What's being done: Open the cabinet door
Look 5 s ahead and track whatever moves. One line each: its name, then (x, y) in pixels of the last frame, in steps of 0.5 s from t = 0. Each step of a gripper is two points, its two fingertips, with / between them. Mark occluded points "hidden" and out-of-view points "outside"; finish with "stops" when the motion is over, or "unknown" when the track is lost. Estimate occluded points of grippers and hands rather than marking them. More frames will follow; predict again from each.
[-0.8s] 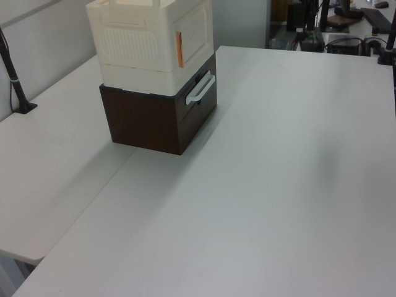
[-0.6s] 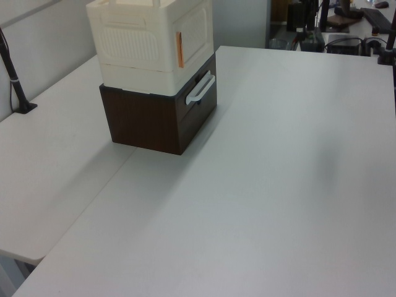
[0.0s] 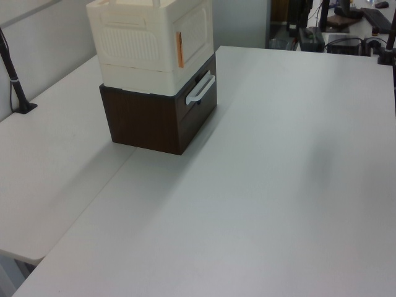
cream cabinet door with orange handle: (192, 36) (192, 36) (192, 36) (192, 36) (192, 36) (192, 36) (192, 36) (197, 37) (215, 35) (239, 30) (247, 25)
gripper: (303, 28)/(293, 37) (269, 33)/(262, 41) (227, 32)/(220, 40) (197, 39)/(188, 48) (188, 39)/(180, 47) (183, 37)/(177, 43) (180, 40)/(178, 42) (192, 42)/(190, 44) (237, 42)/(232, 46) (306, 22)/(298, 33) (313, 24)/(307, 35)

